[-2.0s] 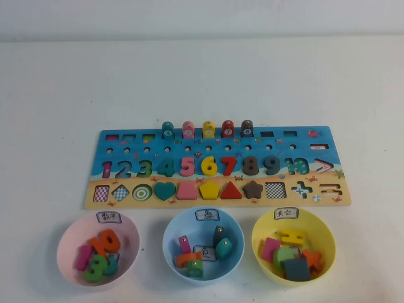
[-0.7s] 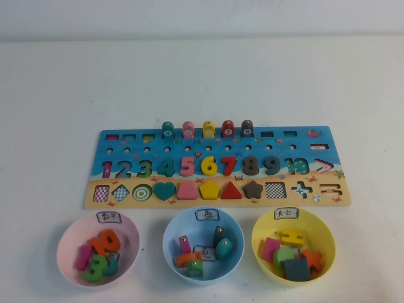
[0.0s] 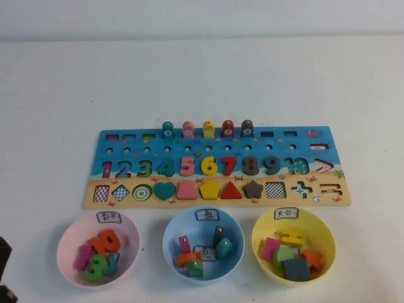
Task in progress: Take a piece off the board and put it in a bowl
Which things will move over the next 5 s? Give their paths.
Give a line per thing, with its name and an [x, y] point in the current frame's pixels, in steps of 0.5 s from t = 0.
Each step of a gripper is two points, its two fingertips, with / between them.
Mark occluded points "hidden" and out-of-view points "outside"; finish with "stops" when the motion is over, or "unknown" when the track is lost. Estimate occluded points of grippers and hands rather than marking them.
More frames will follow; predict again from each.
teal fish peg: [168, 130] [168, 130] [168, 130] [168, 130] [168, 130] [168, 130] [168, 130] [168, 130] [168, 130] [167, 122] [166, 103]
robot's left gripper: outside [41, 194]/[41, 194] [87, 135]/[87, 135] [164, 120]/[164, 120] [158, 110]/[175, 113] [154, 116]/[173, 118] [157, 125]/[175, 127] [158, 127]/[176, 129] [160, 129]/[176, 131] [162, 131]/[173, 132] [164, 115]/[174, 116]

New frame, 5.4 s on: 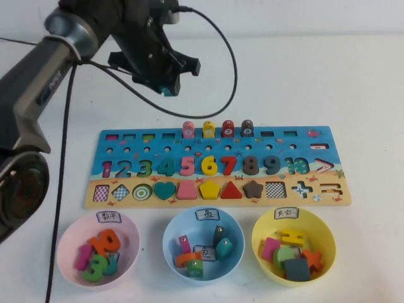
teal fish peg: [166, 88] [134, 124] hidden hidden hidden hidden [211, 260] [218, 263] stops
robot's left gripper: [163, 89]/[174, 90] [132, 121]/[145, 124] [177, 231]/[185, 244] [200, 246]/[205, 259] [207, 243]/[212, 256] [207, 252]/[212, 264] [206, 246]/[216, 271] [215, 228]/[215, 229] [193, 203]/[193, 203] [142, 231]/[142, 231] [134, 223]/[134, 224]

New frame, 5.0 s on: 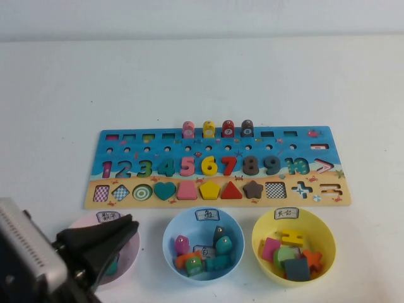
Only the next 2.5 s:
robot's left gripper: [134, 223]/[134, 224] outside outside outside/[0, 290] stops

